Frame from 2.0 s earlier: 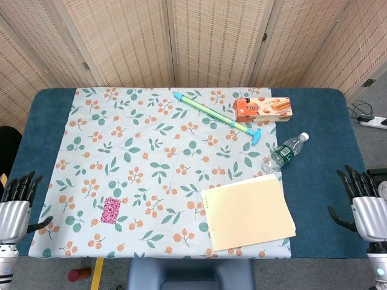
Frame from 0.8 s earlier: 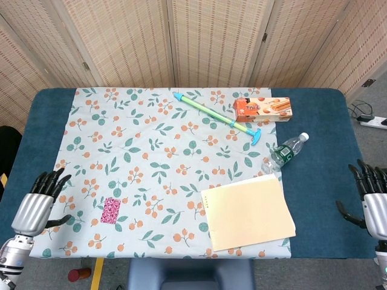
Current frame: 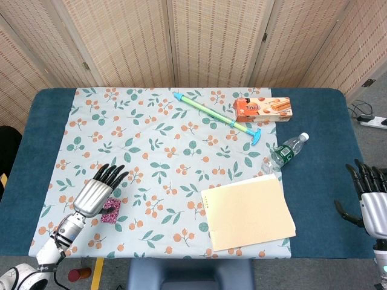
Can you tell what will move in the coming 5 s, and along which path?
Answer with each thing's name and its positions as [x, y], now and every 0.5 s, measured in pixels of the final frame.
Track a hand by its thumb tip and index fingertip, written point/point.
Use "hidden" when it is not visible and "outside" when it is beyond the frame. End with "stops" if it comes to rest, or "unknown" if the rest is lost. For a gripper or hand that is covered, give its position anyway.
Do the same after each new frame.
pink patterned playing card: [111, 210] [111, 210] [111, 210] [110, 210] [109, 210] [108, 210] [102, 209] [90, 207] stops
left robot hand: [114, 208]/[128, 172] [119, 210]/[135, 176] [117, 209]/[131, 178] [113, 209]/[125, 178] [109, 214]/[122, 178] [116, 215]/[129, 180] [110, 213]/[120, 179] [97, 211]/[106, 176] [104, 214]/[114, 178] [109, 217]/[121, 181] [106, 221]/[118, 185]

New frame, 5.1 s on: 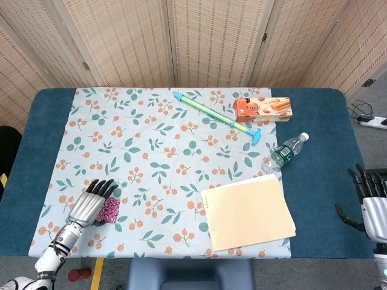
pink patterned playing card: [91, 205] [91, 205] [91, 205] [90, 204] [88, 202] [87, 202] [86, 203] [86, 204] [86, 205] [86, 205] [81, 207]
pink patterned playing card: [106, 210] [106, 209] [104, 206] [98, 199] [95, 193] [94, 190] stops
left robot hand: [106, 222]/[118, 185] [106, 221]/[118, 185] [106, 216]/[118, 181] [103, 208]/[113, 173] [100, 199]/[108, 164] [97, 194]/[105, 159] [94, 194]/[100, 160] [91, 195]/[96, 160] [93, 198]/[97, 161] [96, 199]/[101, 166] [91, 207]/[96, 171]

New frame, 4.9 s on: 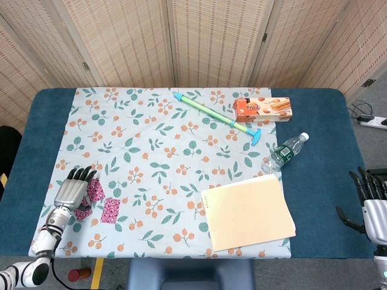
pink patterned playing card: [111, 211] [111, 211] [111, 211] [111, 211] [111, 211] [111, 211] [110, 211] [107, 209] [96, 204] [78, 204] [79, 207]
left robot hand: [91, 207]/[96, 171] [91, 210]/[97, 172] [102, 223]/[114, 189] [108, 226]/[119, 194] [108, 226]/[118, 196] [109, 225]/[118, 197] [109, 224]/[118, 196] [106, 223]/[114, 196] [97, 217]/[101, 192] [79, 216]/[79, 192] [82, 218]/[79, 195]
right robot hand: [337, 207]/[349, 172] [338, 207]/[351, 172] [339, 207]/[352, 172] [340, 208]/[353, 173] [340, 208]/[353, 174] [340, 209]/[354, 174] [341, 209]/[354, 174] [341, 209]/[354, 174] [341, 208]/[355, 173] [344, 205]/[358, 171] [345, 206]/[359, 172]

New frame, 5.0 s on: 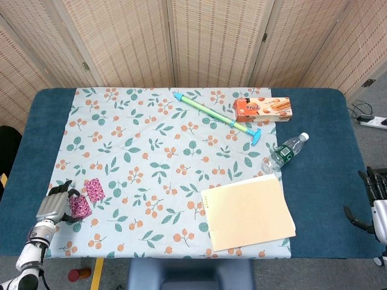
pink patterned playing card: [94, 190] [94, 190] [94, 190] [94, 190] [94, 190] [94, 190] [94, 190] [94, 190] [94, 191] [94, 192] [84, 196]
pink patterned playing card: [79, 207] [79, 207] [80, 207] [88, 193] [93, 190] [93, 191] [92, 191] [91, 190] [91, 191] [90, 192] [80, 197]
left robot hand: [82, 218]/[79, 195] [81, 219]/[80, 195] [83, 219]/[82, 193] [94, 205]/[94, 176] [99, 204]/[99, 176] [99, 206]/[97, 177] [97, 206]/[95, 176] [97, 204]/[94, 178] [96, 204]/[94, 179] [96, 204]/[93, 180] [84, 209]/[82, 184]

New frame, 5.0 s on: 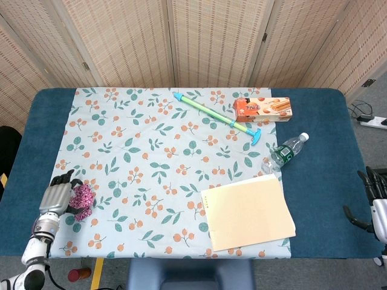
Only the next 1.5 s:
pink patterned playing card: [84, 196] [82, 205] stops
pink patterned playing card: [80, 197] [79, 205] stops
left robot hand: [84, 209]/[82, 184] [80, 218]/[80, 193] [81, 220]/[81, 194] [80, 219]/[78, 187]

